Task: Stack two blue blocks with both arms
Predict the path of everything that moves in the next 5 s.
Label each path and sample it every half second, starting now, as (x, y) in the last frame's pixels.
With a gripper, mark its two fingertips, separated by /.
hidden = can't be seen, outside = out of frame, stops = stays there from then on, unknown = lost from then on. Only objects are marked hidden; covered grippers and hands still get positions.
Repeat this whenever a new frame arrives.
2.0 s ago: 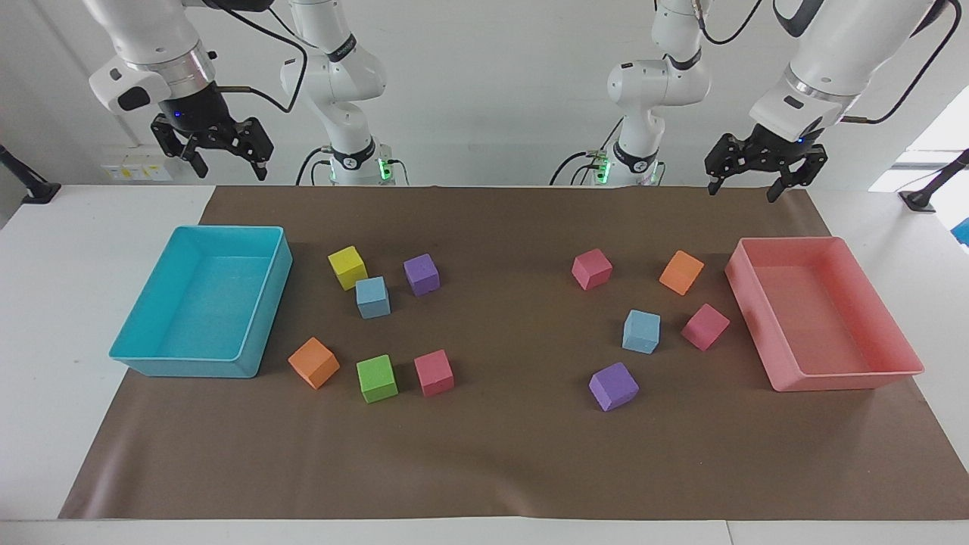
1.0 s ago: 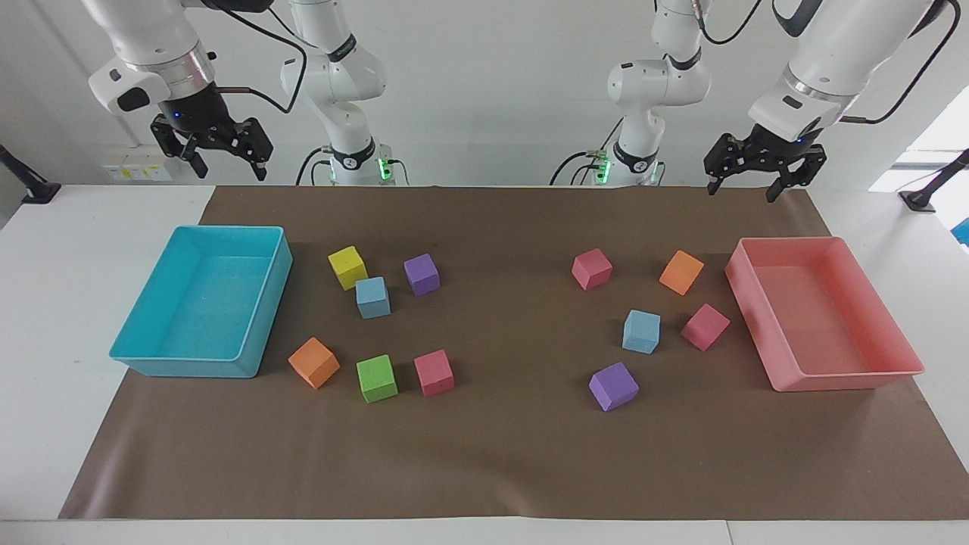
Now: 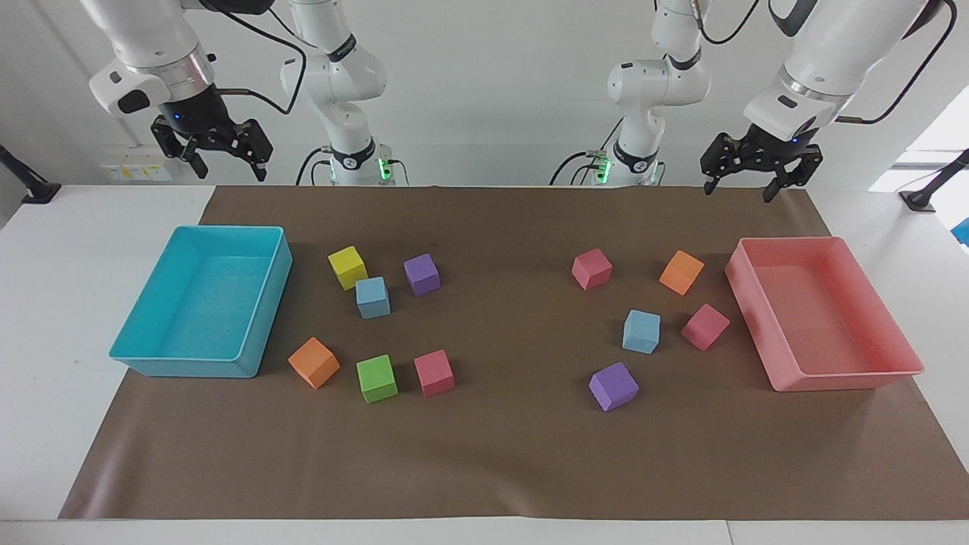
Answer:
robot's right gripper: (206, 174)/(260, 177) (206, 173)/(260, 176) (209, 172)/(264, 175) (214, 174)/(269, 176) (270, 226)/(322, 224) (316, 270)/(364, 268) (345, 285)/(389, 283) (348, 294)/(390, 293) (350, 294)/(390, 293) (358, 296)/(382, 295) (358, 296)/(382, 295)

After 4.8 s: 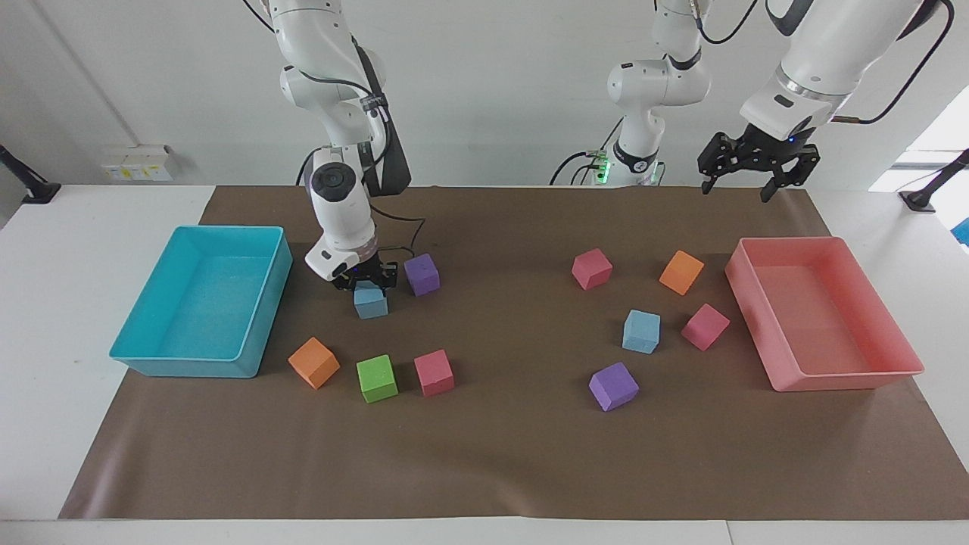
light blue block: (369, 298) (371, 298) (372, 297) (377, 292) (409, 285) (465, 291) (505, 304) stops
robot's right gripper: (358, 296)/(382, 295) (359, 296)/(383, 295) (359, 297)/(384, 296) (360, 287)/(386, 287) (404, 274)/(431, 275) (460, 286)/(487, 287) (493, 300)/(518, 303) (498, 301)/(523, 304) (500, 302)/(524, 306) (497, 304)/(521, 307) (488, 298)/(531, 304)

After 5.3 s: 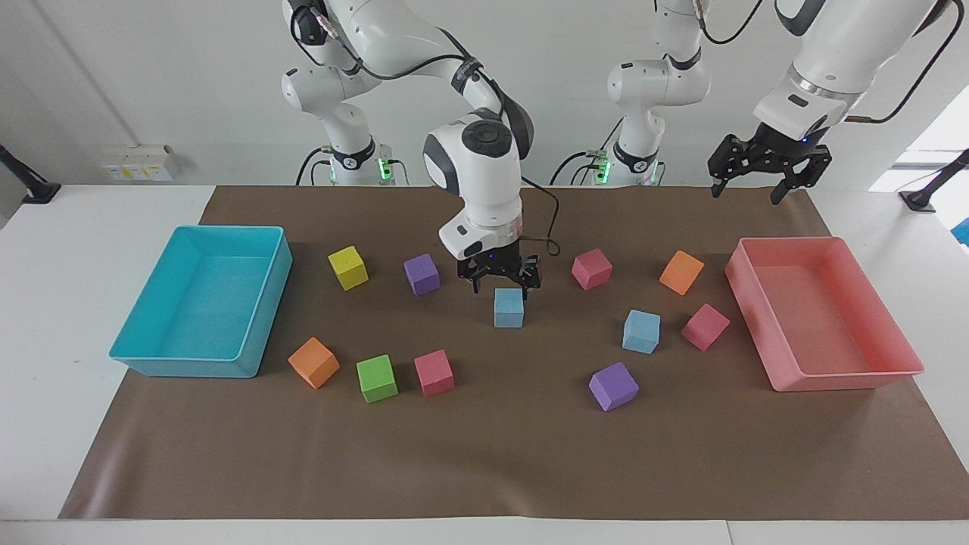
robot's left gripper: (720, 192)/(776, 198) (723, 195)/(778, 201) (733, 211)/(776, 215) (733, 241)/(776, 244) (695, 285)/(737, 289) (639, 313)/(680, 321) (632, 328)/(676, 337) (630, 325)/(674, 334) (627, 324)/(670, 333) (627, 322)/(669, 331) (625, 320)/(664, 329)
robot's right gripper: (479, 292)/(523, 298) (467, 280)/(511, 285) (455, 288)/(492, 279) (463, 284)/(468, 283) (469, 299)/(469, 299) (467, 300)/(468, 300) (467, 302)/(467, 302) (466, 304)/(467, 304) (466, 305)/(467, 304) (467, 304)/(468, 304) (474, 309)/(474, 309)

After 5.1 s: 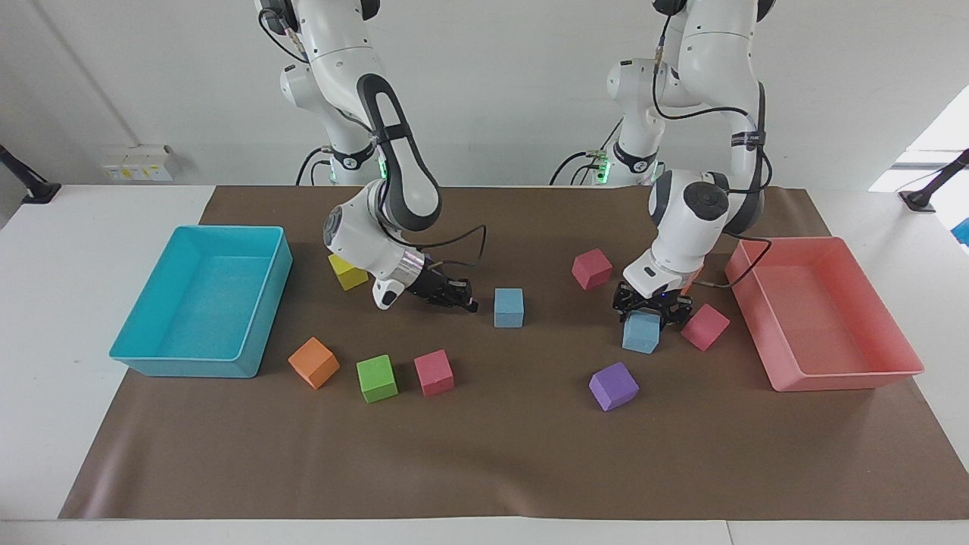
light blue block: (642, 332) (640, 335) (638, 328) (611, 306) (561, 287) (531, 285) (523, 287) (514, 290) stops
robot's left gripper: (625, 321)/(662, 329) (629, 324)/(655, 330) (626, 315)/(654, 321) (599, 289)/(627, 294) (547, 278)/(574, 280) (509, 280)/(535, 280) (507, 282)/(533, 283) (500, 284)/(525, 286) stops

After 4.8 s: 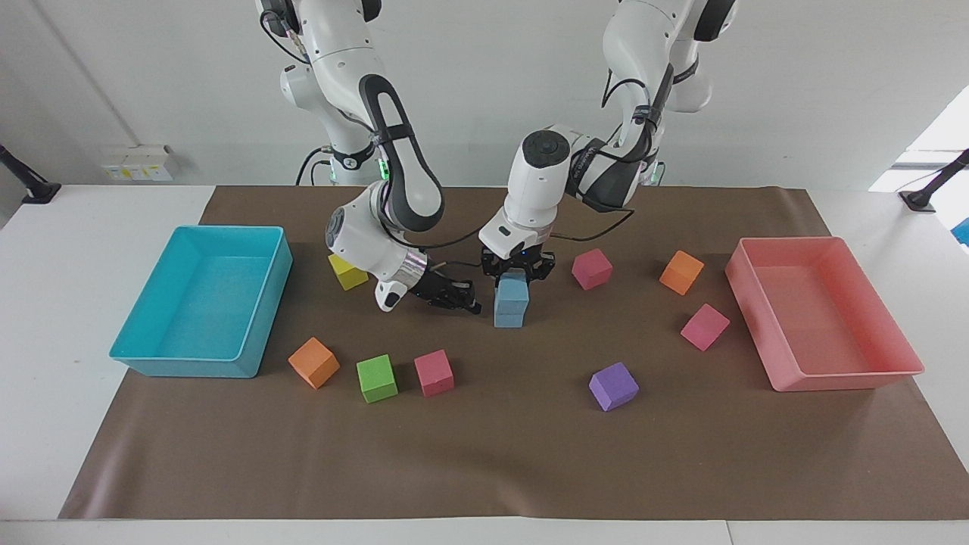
robot's left gripper: (499, 286)/(524, 288) (498, 286)/(524, 288) (498, 285)/(523, 287) (497, 285)/(524, 287) (494, 284)/(528, 287) (490, 283)/(532, 287) (489, 282)/(533, 285) (552, 266)/(597, 263) (654, 227)/(701, 222) (692, 191)/(738, 184) (734, 202)/(784, 198)
robot's right gripper: (478, 312)/(478, 312) (478, 312)/(478, 312) (478, 312)/(478, 312) (478, 312)/(478, 312) (478, 312)/(478, 312) (464, 315)/(484, 309) (435, 320)/(469, 308) (370, 306)/(412, 299) (293, 263)/(337, 265) (232, 220)/(278, 226) (200, 180)/(252, 186)

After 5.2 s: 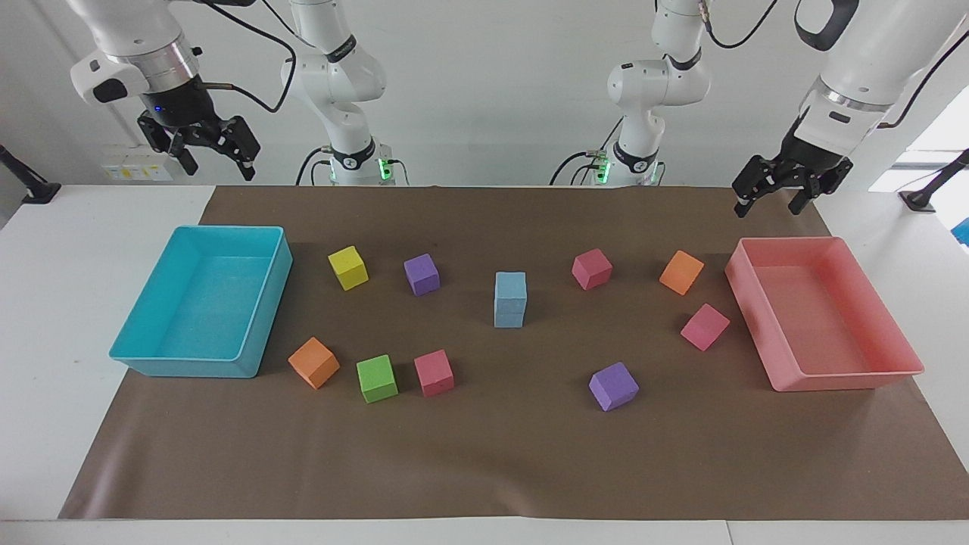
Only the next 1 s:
robot's left gripper: (745, 212)/(796, 209) (751, 212)/(807, 214) (740, 181)/(798, 189)

